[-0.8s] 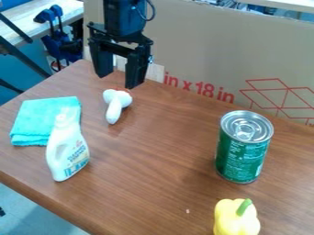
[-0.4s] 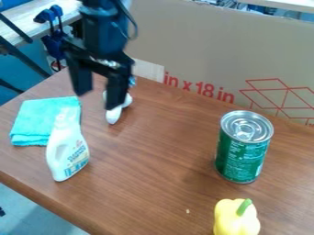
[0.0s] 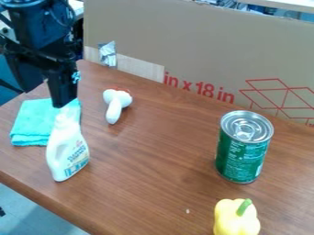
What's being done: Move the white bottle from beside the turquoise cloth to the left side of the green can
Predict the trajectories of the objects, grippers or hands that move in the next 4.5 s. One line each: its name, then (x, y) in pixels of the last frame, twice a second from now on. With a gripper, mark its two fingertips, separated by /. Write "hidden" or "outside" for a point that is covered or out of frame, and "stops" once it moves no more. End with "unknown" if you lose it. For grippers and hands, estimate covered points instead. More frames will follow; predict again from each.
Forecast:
white detergent bottle: (67, 148) (67, 148) (67, 148) (67, 148) (67, 148) (69, 147) (127, 114) (153, 117) (177, 120) (186, 121)
black robot gripper: (33, 89)/(62, 105) (37, 96)/(64, 110) (41, 103)/(65, 116) (44, 113)/(67, 124) (48, 126)/(68, 135) (54, 125)/(66, 131) (114, 89)/(128, 95) (142, 96)/(153, 100) (168, 99)/(179, 103) (177, 102)/(191, 108)

